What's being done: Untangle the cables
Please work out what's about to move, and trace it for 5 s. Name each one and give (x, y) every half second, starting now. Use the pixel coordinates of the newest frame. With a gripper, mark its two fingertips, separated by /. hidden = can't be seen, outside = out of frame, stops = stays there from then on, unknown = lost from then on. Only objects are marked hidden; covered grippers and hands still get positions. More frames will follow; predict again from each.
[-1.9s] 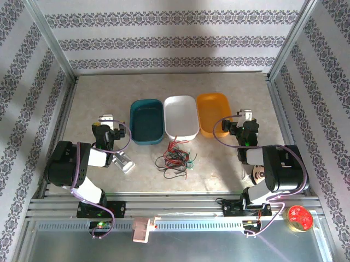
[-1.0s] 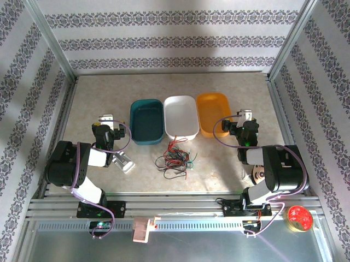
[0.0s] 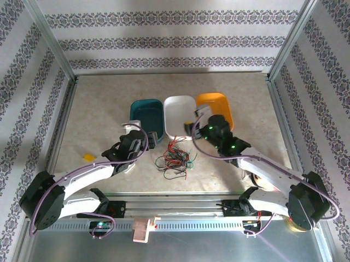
short red cable: (176, 150) (176, 150) (176, 150) (179, 142) (185, 125) (189, 119) (192, 120) (195, 119) (212, 108) (232, 94) (223, 102)
long red cable: (175, 155) (175, 155) (175, 155) (177, 152) (181, 144) (185, 139) (187, 137) (187, 137) (182, 142) (175, 150) (176, 148)
long red cable: (176, 160) (176, 160) (176, 160) (178, 158) (183, 150) (187, 146) (190, 144) (189, 142) (184, 148) (178, 157) (180, 155)
green cable: (182, 161) (182, 161) (182, 161) (182, 157) (184, 146) (187, 140) (190, 138) (191, 138) (184, 144) (176, 152) (177, 150)
short black cable: (176, 159) (176, 159) (176, 159) (177, 155) (181, 143) (184, 139) (187, 139) (189, 140) (185, 147) (180, 155) (181, 154)
long black cable: (172, 165) (172, 165) (172, 165) (174, 163) (178, 156) (186, 154) (194, 154) (195, 154) (190, 160) (184, 166) (184, 166)
robot's left gripper: (133, 135)/(152, 134) (125, 134)/(144, 127) (130, 133)/(149, 127) (150, 132)/(168, 135) (160, 142)/(177, 148) (168, 143)/(181, 150) (179, 144)/(192, 159) (183, 142)/(190, 150) (183, 149)/(183, 149) (170, 164)/(170, 164) (172, 158)/(172, 158)
robot's right gripper: (187, 122)/(198, 117) (168, 143)/(176, 138) (170, 141)/(176, 138) (174, 130)/(174, 130) (186, 111)/(187, 111) (194, 98)/(195, 98) (196, 106)/(196, 106) (197, 108)/(197, 108) (220, 94)/(220, 94) (247, 82)/(247, 82) (232, 84)/(232, 84)

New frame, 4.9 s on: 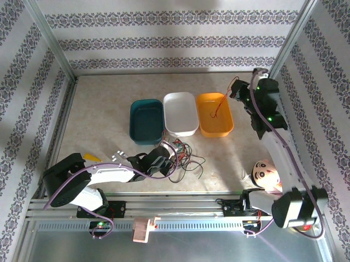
short red cable: (224, 99) (218, 116) (217, 120) (220, 116) stops
long red cable: (176, 148) (176, 147) (176, 146) (176, 145) (176, 145) (176, 145) (176, 145) (176, 145) (185, 139) stops
green cable: (177, 151) (178, 149) (179, 148) (179, 147) (179, 147) (179, 147) (179, 147) (179, 147) (184, 147) stops
robot's right gripper: (235, 82)/(235, 82) (218, 112)/(218, 112) (212, 107)/(222, 110) (197, 126)/(207, 125) (184, 148)/(189, 146) (183, 147)/(187, 146) (183, 150)/(187, 148) (183, 149)/(184, 149) (205, 134)/(205, 134) (214, 142)/(216, 142) (213, 144)/(221, 145)

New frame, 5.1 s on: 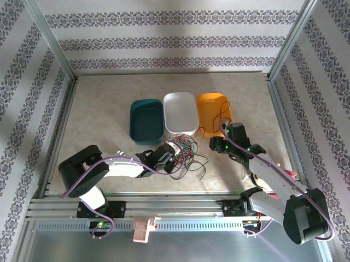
long red cable: (186, 141) (186, 141) (186, 141) (199, 122) (214, 108) (229, 100) (256, 90) (275, 83) (272, 85) (236, 99) (217, 112)
short black cable: (185, 150) (185, 150) (185, 150) (187, 147) (190, 145) (193, 144) (191, 144) (188, 145) stops
robot's right gripper: (212, 142)/(220, 143) (207, 126)/(215, 127) (207, 131)/(207, 131) (225, 95)/(226, 95) (241, 76)/(242, 76) (266, 66)/(266, 67) (297, 61)/(298, 61) (330, 61)/(330, 61) (283, 46)/(284, 46) (252, 58)/(252, 58) (231, 91)/(232, 91)

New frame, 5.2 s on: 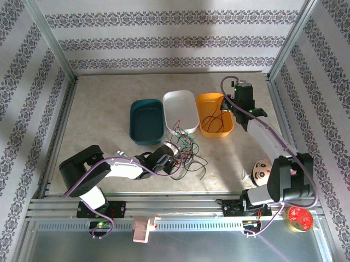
long red cable: (183, 145) (182, 145) (182, 145) (182, 143) (182, 140) (186, 134) (209, 119) (231, 105) (245, 100) (247, 89) (270, 84)
robot's right gripper: (227, 99)/(228, 99) (221, 112)/(222, 113) (223, 103)/(234, 106) (184, 124)/(192, 123) (173, 129)/(174, 129) (194, 104)/(194, 104) (232, 89)/(233, 89) (274, 82)/(275, 82) (288, 77)/(288, 77) (284, 62)/(284, 62) (284, 61)/(285, 61)

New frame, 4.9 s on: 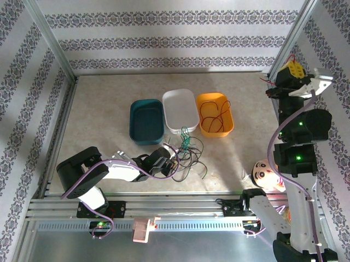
long red cable: (279, 82) (241, 91) (224, 107) (221, 111) (217, 115) stops
green cable: (184, 144) (184, 144) (184, 144) (184, 144) (184, 144) (184, 144) (184, 144) (184, 145) (187, 145) (194, 142) (201, 141)
robot's right gripper: (289, 62)/(290, 62) (262, 64)/(262, 64) (235, 95)/(235, 95) (223, 105)/(223, 105) (219, 97)/(229, 100) (193, 122)/(202, 121) (182, 141)/(189, 139) (180, 144)/(187, 139) (193, 133)/(193, 133) (221, 117)/(222, 117) (246, 114)/(246, 114)

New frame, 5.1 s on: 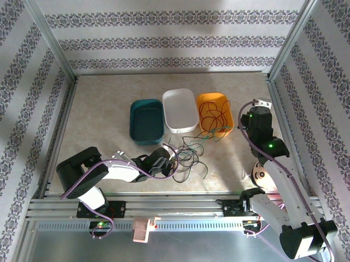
green cable: (202, 140) (200, 143) (196, 142) (201, 149) (202, 153) (200, 153) (200, 150) (199, 146) (198, 150) (198, 153) (211, 151)
short black cable: (196, 145) (203, 148) (206, 147) (200, 151) (195, 153) (193, 153) (193, 152) (192, 150) (190, 152) (194, 151) (210, 147)
long black cable: (186, 164) (184, 162) (168, 159) stops
robot's left gripper: (172, 161)/(172, 161) (167, 162)/(167, 162) (146, 153)/(146, 153) (155, 142)/(169, 147) (185, 139)/(194, 148) (192, 139)/(198, 146) (192, 132)/(201, 138) (197, 129)/(197, 129) (192, 137)/(192, 137) (174, 132)/(174, 132) (176, 138)/(180, 141)
robot's right gripper: (251, 114)/(252, 114) (257, 118)/(258, 118) (264, 122)/(264, 122) (239, 121)/(239, 121) (221, 123)/(222, 123) (217, 120)/(217, 120) (214, 118)/(214, 118) (220, 121)/(220, 121) (227, 123)/(227, 124) (251, 125)/(251, 126) (246, 125)/(246, 125)

